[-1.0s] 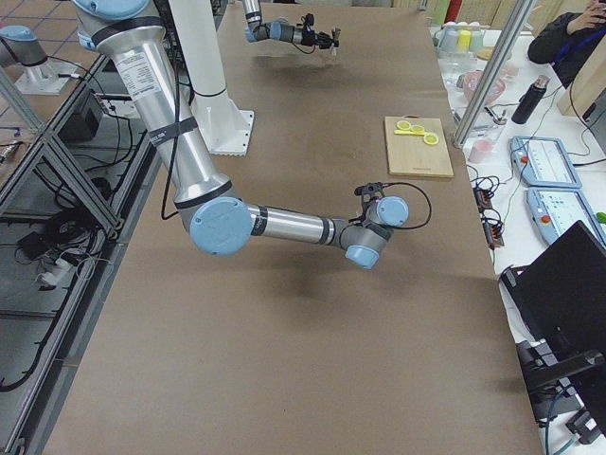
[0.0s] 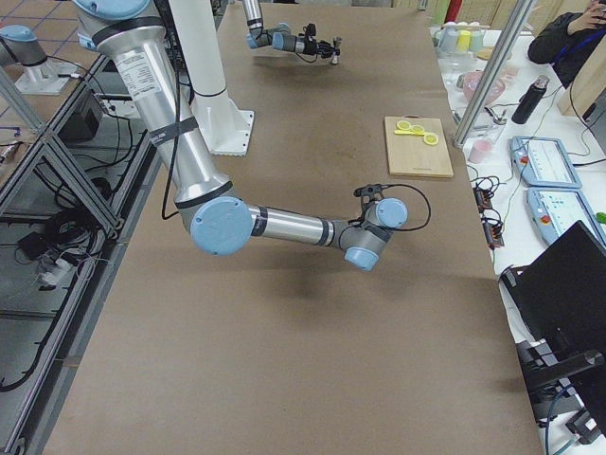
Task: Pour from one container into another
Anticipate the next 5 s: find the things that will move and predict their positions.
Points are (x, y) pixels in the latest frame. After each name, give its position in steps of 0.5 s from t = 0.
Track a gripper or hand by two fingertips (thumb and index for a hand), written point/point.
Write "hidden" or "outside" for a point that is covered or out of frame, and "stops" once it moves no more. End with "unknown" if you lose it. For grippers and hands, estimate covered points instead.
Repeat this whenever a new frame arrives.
robot's left gripper: (338, 49)/(338, 51) (337, 47)/(338, 53) (334, 42)/(336, 51) (333, 34)/(335, 42) (331, 25)/(333, 35) (336, 34)/(338, 44) (354, 39)/(354, 51) (369, 13)/(370, 23) outside outside outside
robot's right gripper: (357, 224)/(370, 220) (355, 224)/(372, 220) (353, 223)/(376, 218) (355, 213)/(379, 208) (358, 197)/(382, 196) (382, 185)/(408, 190) (411, 199)/(436, 209) (414, 226)/(437, 244) (401, 255)/(418, 280) (378, 259)/(388, 288) (343, 270)/(347, 301)

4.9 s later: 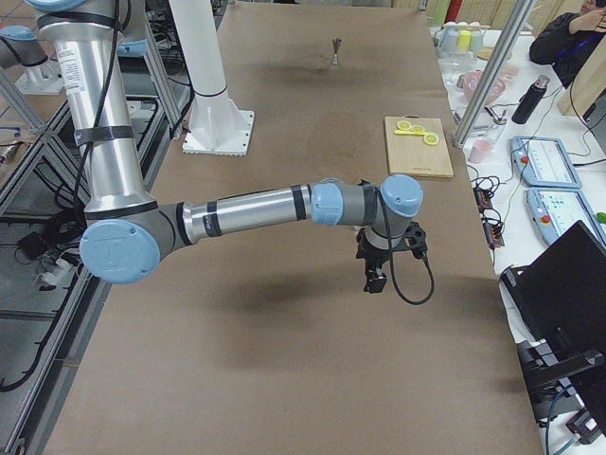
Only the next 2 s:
hand on the right: outside outside (559, 50)/(554, 58) (553, 55)/(548, 62) (544, 63)/(539, 68)
robot's right gripper: (346, 267)/(351, 298) (336, 279)/(340, 311) (344, 278)/(351, 310) stops

